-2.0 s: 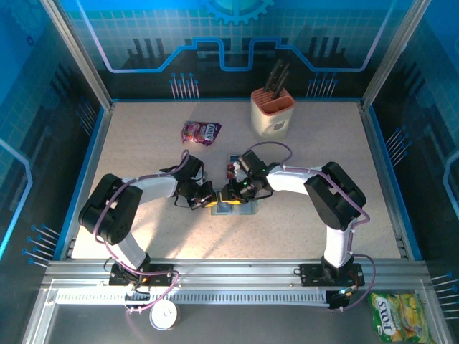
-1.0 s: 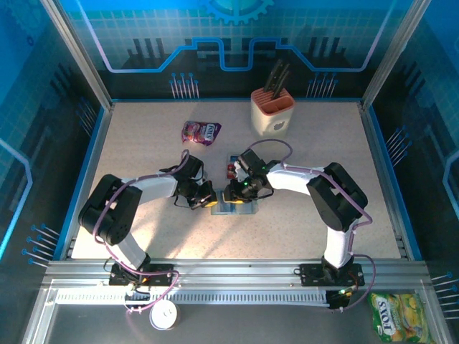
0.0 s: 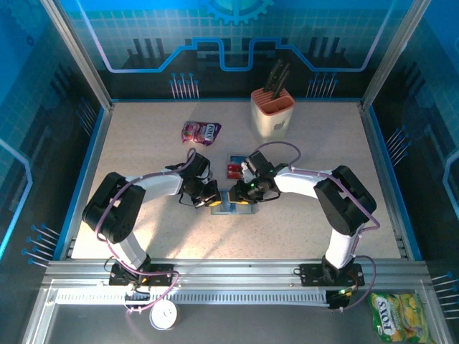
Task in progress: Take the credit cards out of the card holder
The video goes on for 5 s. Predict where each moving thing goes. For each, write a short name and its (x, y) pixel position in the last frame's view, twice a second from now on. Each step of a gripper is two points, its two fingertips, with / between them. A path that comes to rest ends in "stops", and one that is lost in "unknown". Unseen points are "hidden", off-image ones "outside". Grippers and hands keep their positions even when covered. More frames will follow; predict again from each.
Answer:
blue credit card: (225, 202) (225, 202) (225, 202) (225, 202) (225, 202) (225, 202) (226, 201) (229, 200) (233, 199) (240, 199) (243, 194)
robot's right gripper: (231, 200)/(238, 202) (229, 200)/(236, 201) (231, 201)/(237, 202) (230, 200)/(236, 202) (231, 201)/(236, 202) (230, 200)/(236, 202) (232, 200)/(234, 201) (233, 200)/(234, 201) (238, 198)/(239, 199) (244, 199)/(245, 199) (244, 189)/(244, 189)

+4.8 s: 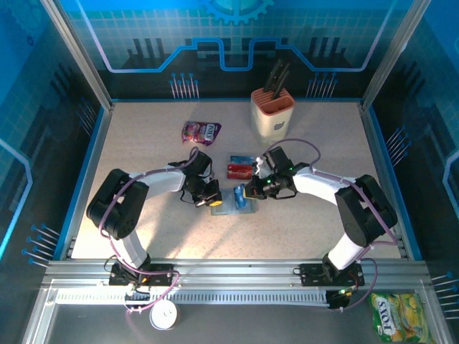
blue credit card: (240, 196) (246, 192) (249, 180) (247, 164) (245, 159) (243, 157) (242, 159) (242, 160) hidden (242, 160) (242, 160)
robot's left gripper: (220, 203)/(220, 203) (218, 200)/(218, 200) (212, 202)/(212, 202) (210, 204)/(210, 204) (211, 203)/(211, 203) (210, 203)/(210, 203) (210, 202)/(210, 202) (211, 200)/(212, 200) (211, 204)/(211, 204) stops
robot's right gripper: (245, 196)/(245, 196) (249, 188)/(250, 188) (253, 178)/(253, 178) (250, 162)/(250, 161) (247, 152)/(247, 152) (247, 155)/(247, 154) (247, 155)/(248, 151) (242, 160)/(244, 157) (234, 188)/(235, 188) (227, 199)/(229, 199) (223, 202)/(227, 203)

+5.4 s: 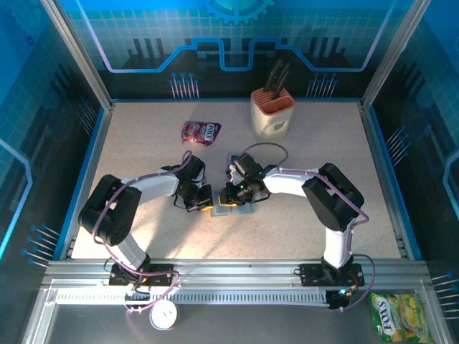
robot's left gripper: (211, 207)/(211, 207) (211, 207)/(211, 207) (210, 205)/(210, 205) (214, 198)/(218, 196) (218, 202)/(223, 199) (222, 200)/(224, 199) (224, 201)/(227, 199) (237, 198)/(240, 196) (244, 196)/(248, 194) (240, 198)/(244, 196) (222, 199)/(225, 196)
robot's right gripper: (221, 203)/(225, 204) (224, 204)/(229, 205) (226, 204)/(231, 205) (228, 203)/(232, 205) (228, 203)/(232, 204) (228, 203)/(232, 204) (233, 194)/(237, 196) (246, 190)/(250, 192) (251, 191)/(256, 192) (249, 192)/(253, 194) (234, 192)/(239, 193)

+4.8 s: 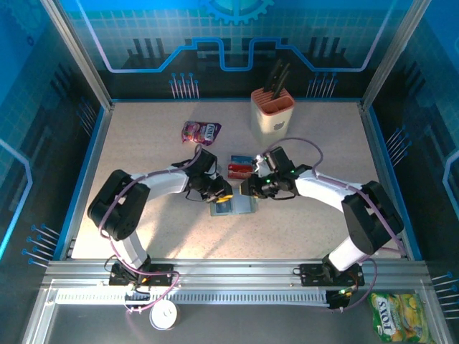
robot's left gripper: (228, 198)/(232, 196) (217, 201)/(220, 199) (216, 203)/(217, 202) (215, 205)/(216, 205) (215, 205)/(215, 205) (215, 205)/(215, 205) (215, 205)/(215, 205) (214, 206)/(214, 205) (216, 202)/(216, 202) (218, 204)/(218, 204) (220, 203)/(220, 203)
robot's right gripper: (241, 193)/(246, 194) (228, 195)/(233, 196) (228, 197)/(233, 198) (227, 198)/(232, 199) (225, 200)/(230, 201) (224, 200)/(228, 201) (225, 201)/(230, 202) (226, 201)/(231, 202) (227, 199)/(232, 200) (231, 199)/(236, 200) (232, 199)/(237, 200)

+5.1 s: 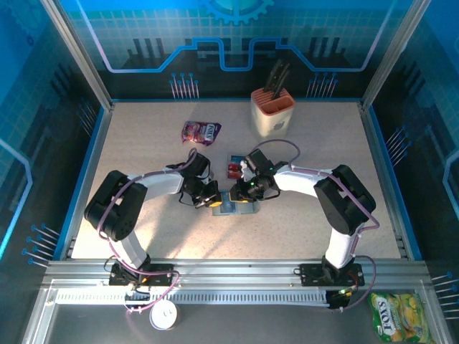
blue credit card: (227, 202) (227, 202) (227, 202) (227, 202) (227, 202) (227, 202) (227, 202) (227, 202) (229, 201) (234, 199) (241, 193)
robot's right gripper: (232, 199)/(237, 200) (231, 199)/(236, 200) (230, 200)/(235, 201) (230, 200)/(235, 202) (231, 200)/(236, 202) (231, 200)/(237, 202) (230, 200)/(234, 202) (231, 200)/(234, 201) (233, 200)/(234, 200) (239, 197)/(240, 197) (246, 191)/(246, 191)

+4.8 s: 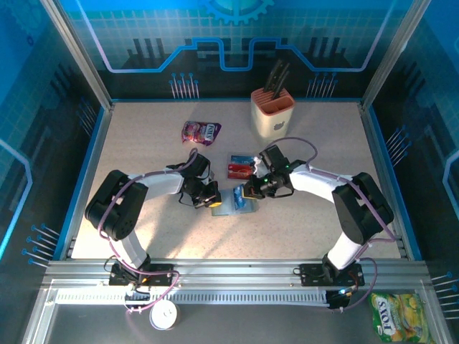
blue credit card: (240, 197) (244, 186) (249, 175) (245, 161) (242, 154) (242, 156) stops
robot's left gripper: (219, 203)/(220, 203) (218, 202)/(219, 202) (218, 200)/(218, 200) (213, 198)/(213, 198) (212, 197)/(212, 197) (207, 195)/(209, 194) (178, 191)/(199, 183) (152, 179)/(177, 173) (136, 174)/(161, 169) (139, 164)/(164, 159) (147, 160)/(171, 158)
robot's right gripper: (244, 196)/(244, 196) (251, 185)/(252, 185) (253, 174)/(253, 174) (247, 151)/(247, 150) (246, 153)/(246, 152) (247, 159)/(248, 156) (259, 168)/(270, 149) (282, 170)/(303, 158) (295, 165)/(319, 161) (295, 162)/(319, 158) (293, 161)/(316, 156)

